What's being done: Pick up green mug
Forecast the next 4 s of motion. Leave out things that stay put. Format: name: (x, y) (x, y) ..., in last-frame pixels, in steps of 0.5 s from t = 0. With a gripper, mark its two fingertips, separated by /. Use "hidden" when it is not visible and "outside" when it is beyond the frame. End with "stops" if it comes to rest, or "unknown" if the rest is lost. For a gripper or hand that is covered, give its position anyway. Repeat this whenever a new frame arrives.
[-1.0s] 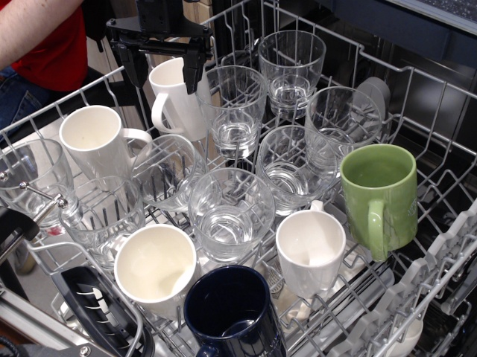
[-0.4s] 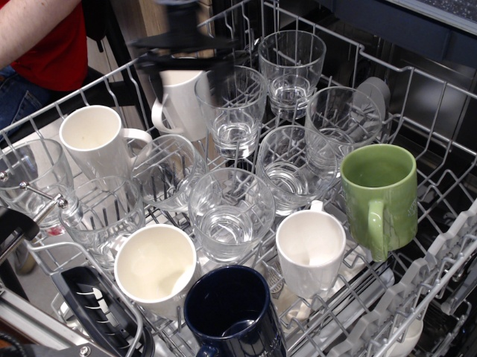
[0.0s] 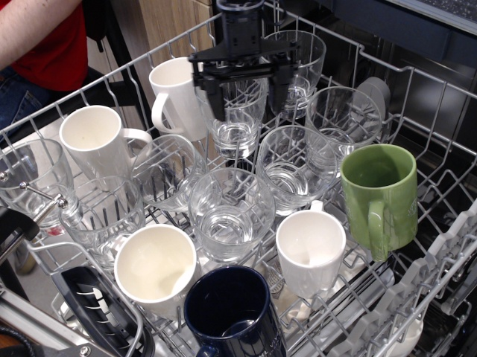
green mug: (379, 199) (379, 199) (379, 199) (379, 199) (379, 199) (380, 200) (377, 205) (383, 186) (388, 152)
black robot gripper: (221, 120)/(277, 114) (308, 120)/(367, 111) (367, 138)/(423, 132) (374, 167)/(426, 164) (376, 179)/(427, 176) (391, 190)/(432, 187) (403, 191)/(418, 190) (411, 171)/(427, 170) (418, 135)/(434, 134)

